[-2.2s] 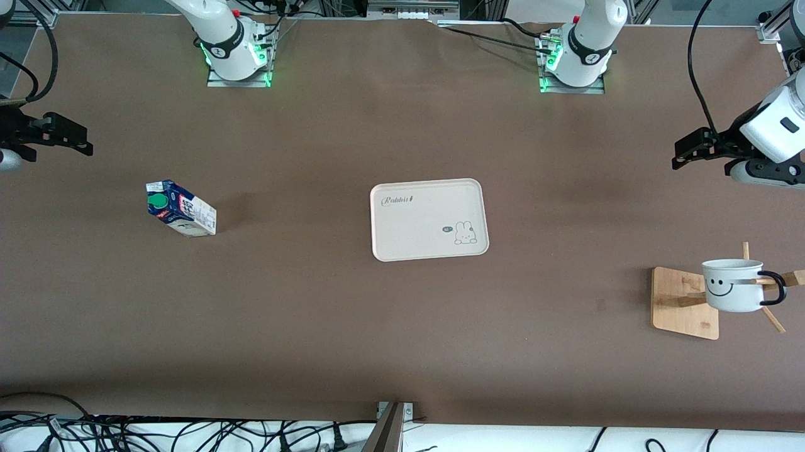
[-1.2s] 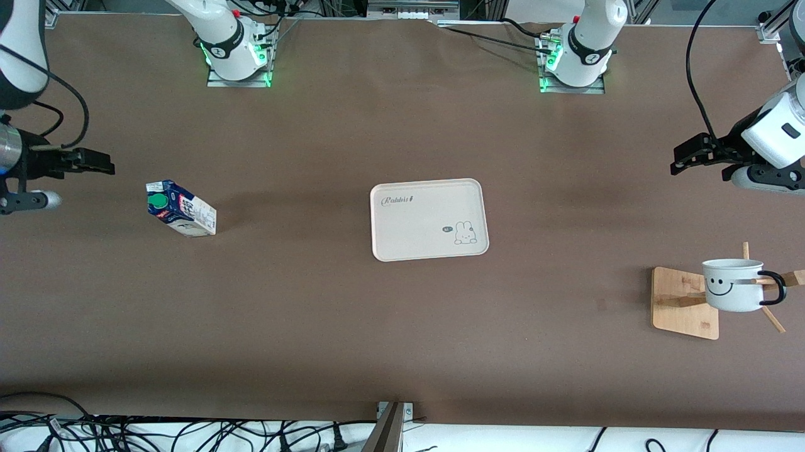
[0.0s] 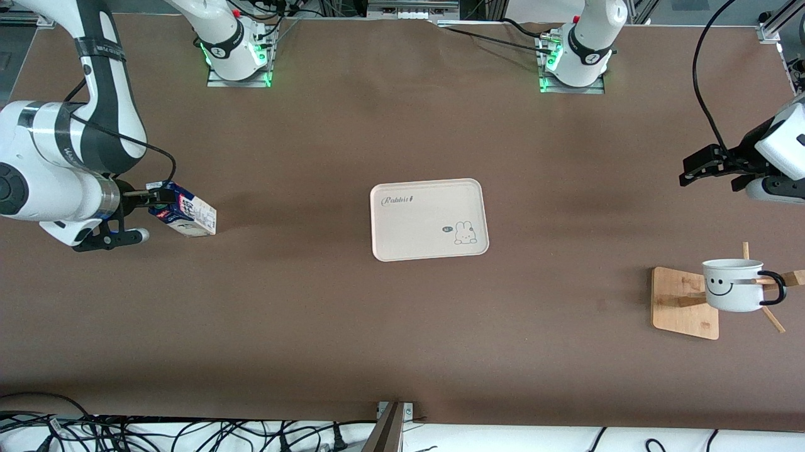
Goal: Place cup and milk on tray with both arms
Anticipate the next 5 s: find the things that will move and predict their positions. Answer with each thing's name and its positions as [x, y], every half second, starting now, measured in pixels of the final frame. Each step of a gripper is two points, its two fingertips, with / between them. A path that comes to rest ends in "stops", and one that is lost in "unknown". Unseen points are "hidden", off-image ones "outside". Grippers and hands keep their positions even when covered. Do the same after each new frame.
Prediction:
blue and white milk carton: [182, 210] [182, 210] [182, 210] [182, 210] [182, 210] [179, 211] [178, 212] [202, 208] [289, 200] [340, 189] [371, 188]
robot's left gripper: [683, 181]/[731, 187] [683, 193]/[731, 198] [691, 204]/[742, 208] [672, 233]/[719, 237] [672, 249]/[719, 253] [672, 261]/[719, 265] [677, 265]/[725, 269] [686, 271]/[727, 273] [699, 275]/[718, 276] [709, 276]/[714, 276] [709, 277]/[714, 277]
robot's right gripper: [130, 205]/[170, 200] [134, 198]/[172, 194] [136, 194]/[174, 190] [139, 193]/[176, 189] [140, 194]/[175, 190] [149, 194]/[170, 192] [140, 197]/[162, 194] [165, 190]/[189, 187] [257, 173]/[282, 172] [325, 163]/[349, 158] [340, 165]/[361, 160]

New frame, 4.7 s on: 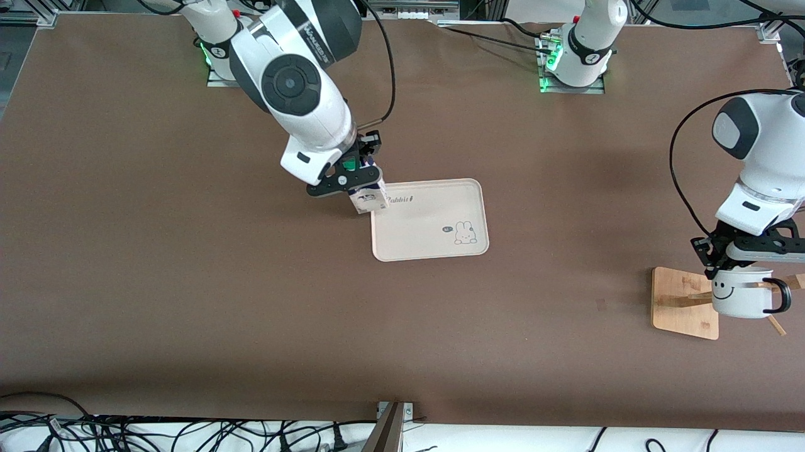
blue and white milk carton: [364, 185] [377, 191] [391, 198] [396, 203] stops
white smiley cup: [746, 293] [735, 289] [725, 286] [702, 252] [642, 224] [609, 212] [597, 207] [555, 205] [500, 203] [473, 205] [469, 208]
robot's left gripper: [710, 276]/[714, 277] [706, 276]/[711, 276] [696, 266]/[701, 267] [683, 231]/[687, 232] [622, 197]/[626, 198] [594, 186]/[598, 188] [590, 180]/[594, 181] [563, 180]/[566, 182] [483, 185]/[485, 186] [453, 192]/[456, 193] [447, 195]/[450, 196]
robot's right gripper: [340, 164]/[363, 158] [350, 168]/[372, 164] [371, 178]/[392, 175] [382, 187]/[402, 186] [382, 189]/[401, 188] [378, 191]/[402, 190] [372, 188]/[410, 188] [323, 173]/[366, 179] [212, 191]/[260, 194] [99, 197]/[148, 200] [44, 186]/[94, 190]

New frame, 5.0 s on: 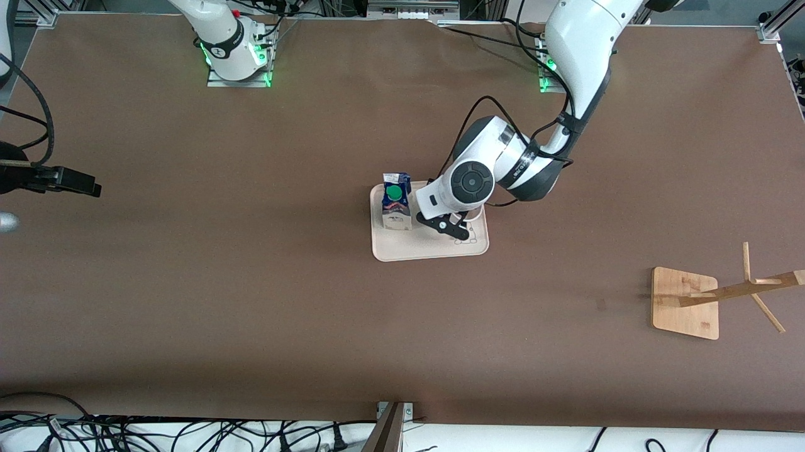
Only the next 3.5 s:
robot's left gripper: [447, 195]/[450, 196] [451, 198]/[453, 199] [449, 199]/[462, 203] [481, 206]/[517, 215] [611, 181]/[656, 186] [654, 163]/[703, 166] stops
robot's right gripper: [46, 187]/[96, 191] [33, 168]/[86, 170] [46, 167]/[101, 165] [51, 164]/[105, 161] [46, 162]/[100, 163] [54, 161]/[105, 165] [48, 161]/[99, 165] [29, 161]/[82, 163]

